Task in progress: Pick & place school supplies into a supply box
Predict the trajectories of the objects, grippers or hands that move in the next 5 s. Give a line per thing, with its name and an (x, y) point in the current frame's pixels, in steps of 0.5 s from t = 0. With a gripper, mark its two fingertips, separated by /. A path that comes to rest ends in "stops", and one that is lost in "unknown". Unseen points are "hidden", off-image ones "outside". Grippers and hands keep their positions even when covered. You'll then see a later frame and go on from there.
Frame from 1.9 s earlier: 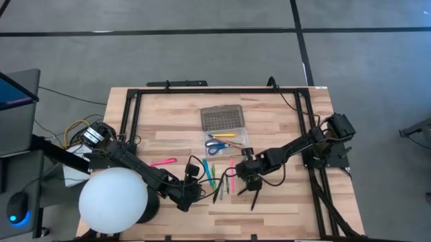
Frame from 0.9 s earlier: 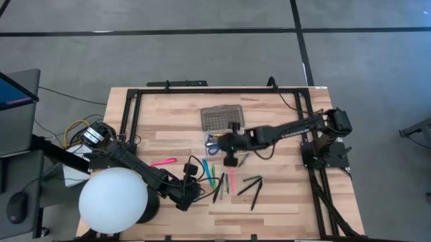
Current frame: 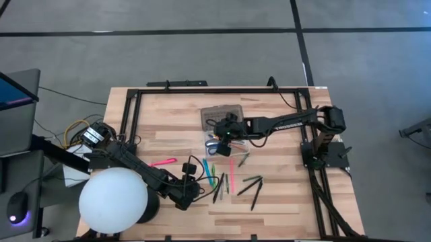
robot's left gripper: (199, 185)/(198, 189) (198, 185)/(198, 188) (198, 184)/(198, 188) (188, 167)/(189, 170) (178, 161)/(179, 165) (189, 154)/(189, 158) (182, 147)/(182, 150) (170, 156)/(170, 159) (168, 160)/(168, 164) (165, 161)/(166, 165) (169, 162)/(169, 166)
robot's right gripper: (216, 135)/(216, 134) (214, 137)/(215, 136) (214, 139)/(215, 134) (227, 147)/(227, 142) (247, 166)/(246, 161) (256, 175)/(255, 170) stops

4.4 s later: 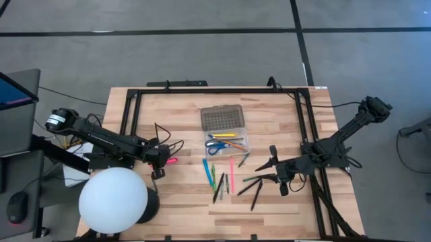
pink pen: (164, 162) (166, 163) (166, 164) (166, 164) (166, 164) (171, 163) (177, 161) (193, 150) (209, 139) (217, 140) (221, 147)
robot's left gripper: (165, 161)/(166, 165) (169, 162)/(170, 166) (169, 163)/(169, 165) (169, 163)/(169, 165) (169, 163)/(169, 165) (171, 162)/(171, 165) (181, 159)/(181, 162) (203, 141)/(203, 143) (215, 133)/(216, 136) (221, 136)/(222, 138) (221, 134)/(222, 140)

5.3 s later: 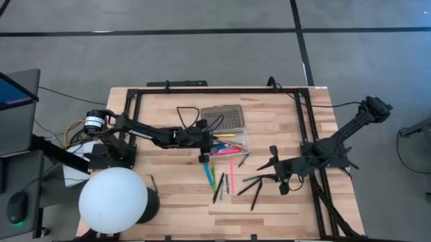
robot's left gripper: (218, 138)/(219, 144) (208, 153)/(208, 159) (200, 168)/(200, 174) (195, 166)/(195, 171) stops
robot's right gripper: (258, 176)/(257, 171) (252, 171)/(252, 166) (241, 167)/(240, 162) (237, 168)/(236, 163) (239, 167)/(238, 163) (242, 164)/(241, 160) (245, 165)/(245, 161) (248, 165)/(249, 164) (249, 165)/(249, 164) (253, 167)/(253, 166) (253, 167)/(253, 167)

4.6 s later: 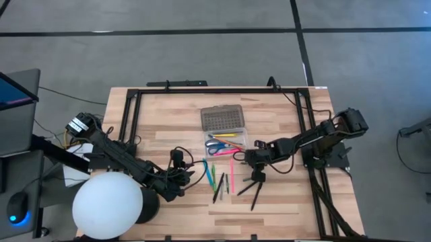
robot's left gripper: (194, 166)/(195, 171) (194, 166)/(194, 172) (194, 166)/(194, 172) (194, 166)/(194, 172) (194, 166)/(194, 172) (194, 166)/(194, 172) (194, 166)/(194, 171) (183, 156)/(184, 162) (162, 162)/(163, 167) (148, 169)/(150, 174) (151, 174)/(152, 179)
robot's right gripper: (253, 167)/(253, 167) (253, 168)/(253, 167) (253, 168)/(253, 167) (252, 170)/(252, 169) (248, 175)/(247, 175) (234, 146)/(234, 146) (233, 140)/(234, 136) (236, 139)/(237, 133) (239, 140)/(240, 135) stops

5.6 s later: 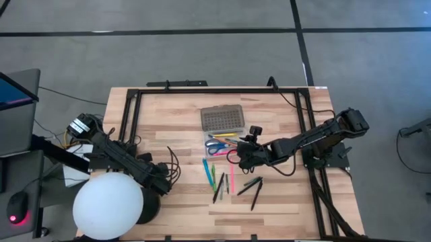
dark gray pen: hidden hidden hidden hidden hidden (154, 184) (154, 184) (154, 184) (158, 185) (166, 187) (169, 188)
robot's left gripper: (149, 174)/(150, 179) (151, 175)/(152, 180) (151, 176)/(151, 181) (152, 172)/(152, 178) (153, 169)/(154, 174) (155, 164)/(157, 169) (146, 167)/(148, 172) (144, 170)/(146, 175) (151, 172)/(152, 177) (163, 172)/(164, 177) (163, 167)/(165, 173)

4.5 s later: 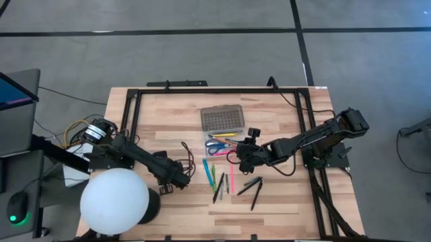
robot's left gripper: (163, 172)/(164, 177) (163, 167)/(165, 173) (171, 177)/(172, 183) (179, 188)/(179, 193) (182, 188)/(183, 193) (184, 190)/(184, 196) (182, 187)/(183, 193) (180, 186)/(180, 191) (180, 186)/(179, 188) (182, 186)/(182, 188) (186, 184)/(185, 185)

